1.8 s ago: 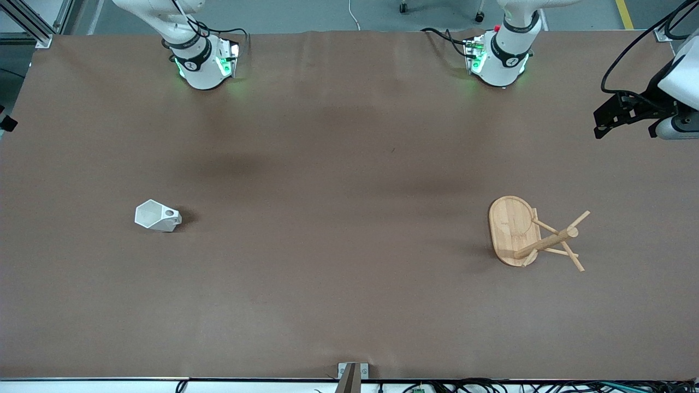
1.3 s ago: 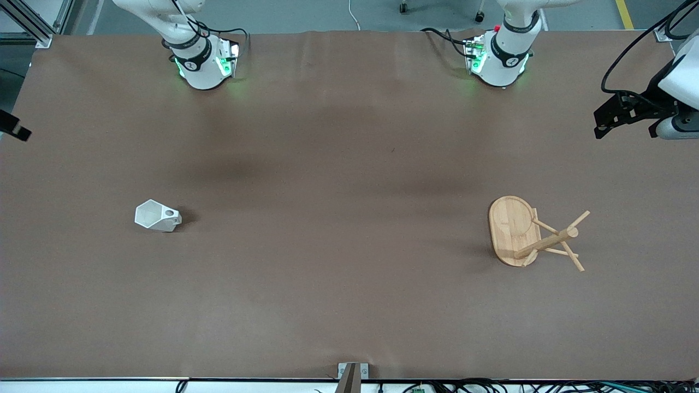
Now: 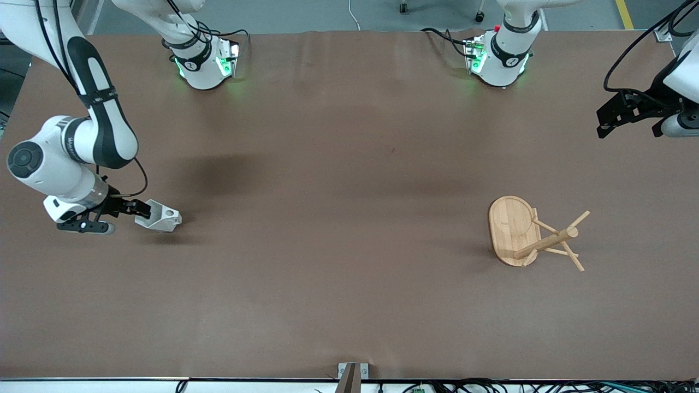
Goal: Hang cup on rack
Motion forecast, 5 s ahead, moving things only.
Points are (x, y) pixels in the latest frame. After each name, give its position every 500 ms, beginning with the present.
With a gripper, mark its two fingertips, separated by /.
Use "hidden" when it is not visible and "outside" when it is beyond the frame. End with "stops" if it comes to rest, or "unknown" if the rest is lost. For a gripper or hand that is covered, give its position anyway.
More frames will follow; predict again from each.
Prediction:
white faceted cup: (157, 216) (157, 216) (156, 216) (168, 208) (211, 186) (254, 165) (296, 143) (317, 133) stops
robot's left gripper: (601, 135)/(652, 133) (602, 135)/(653, 133) (601, 135)/(653, 133) (601, 135)/(652, 134) (564, 132)/(612, 136) (440, 101)/(482, 121) (354, 97)/(384, 126) (335, 103)/(359, 136) (327, 109)/(346, 143) (325, 112)/(342, 147) (323, 116)/(336, 143)
robot's right gripper: (116, 214)/(146, 215) (131, 217)/(150, 217) (142, 219)/(144, 219) (129, 214)/(130, 214) (155, 189)/(156, 189) (232, 167)/(233, 167) (298, 144)/(298, 143) (315, 135)/(315, 135) stops

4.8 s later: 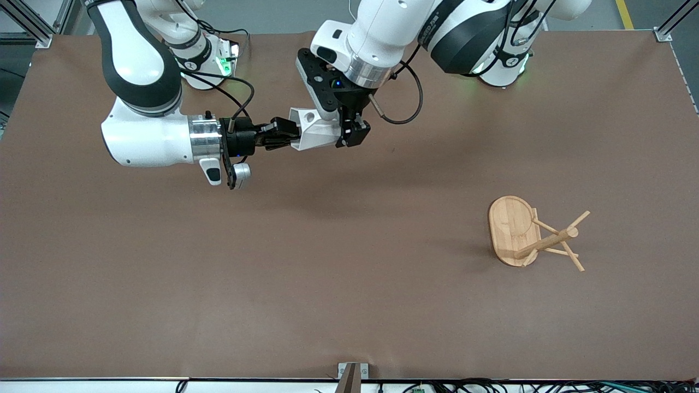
white faceted cup: (317, 129) (315, 129) (315, 130) (322, 138) (364, 166) (433, 201) (486, 212) (520, 214) (522, 218) (526, 222) (532, 229)
robot's left gripper: (323, 114)/(339, 145) (323, 115)/(336, 142) (322, 117)/(335, 144) (325, 119)/(338, 146) (367, 144)/(390, 166) (428, 177)/(459, 188) (478, 190)/(505, 196) (511, 194)/(537, 202) (512, 198)/(538, 206) (515, 204)/(541, 211) (519, 205)/(546, 211)
robot's right gripper: (315, 132)/(315, 131) (313, 132)/(314, 132) (306, 135)/(314, 126) (267, 159)/(278, 150) (149, 180)/(174, 184) (24, 178)/(62, 188) outside/(27, 141) outside/(16, 148) stops

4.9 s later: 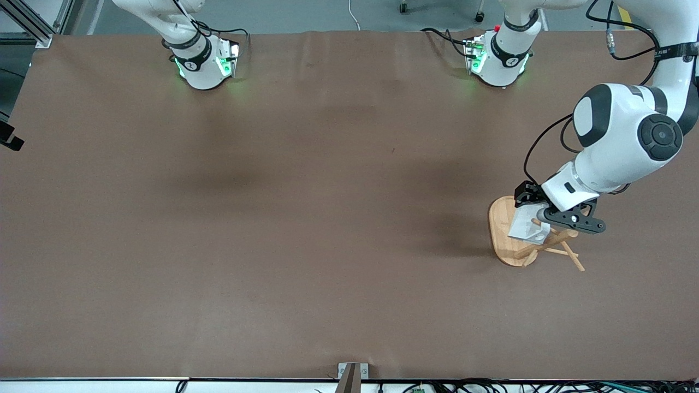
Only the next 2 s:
white faceted cup: (531, 224) (537, 246) (535, 240) stops
robot's left gripper: (518, 205)/(544, 211) (519, 203)/(554, 211) (540, 186)/(579, 190) (587, 154)/(636, 155) (599, 134)/(649, 134)

